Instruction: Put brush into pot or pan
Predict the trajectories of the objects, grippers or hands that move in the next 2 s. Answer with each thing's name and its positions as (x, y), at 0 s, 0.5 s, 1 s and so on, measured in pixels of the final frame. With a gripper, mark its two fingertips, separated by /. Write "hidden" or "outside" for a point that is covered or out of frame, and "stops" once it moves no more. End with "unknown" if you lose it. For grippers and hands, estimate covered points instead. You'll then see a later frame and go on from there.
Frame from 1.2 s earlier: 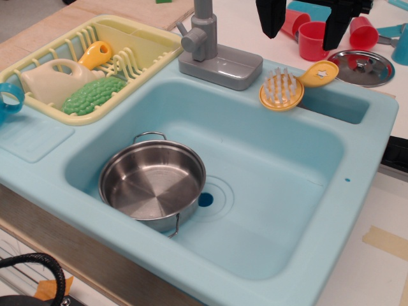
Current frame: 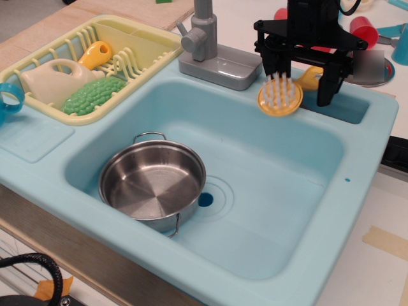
yellow scrub brush: (291, 91) (276, 84) (261, 78) (237, 77) (177, 95)
black robot gripper: (275, 88)/(323, 105) (264, 74)/(310, 89) (254, 61)/(296, 74) (233, 53)/(273, 64) (175, 71)/(210, 80)

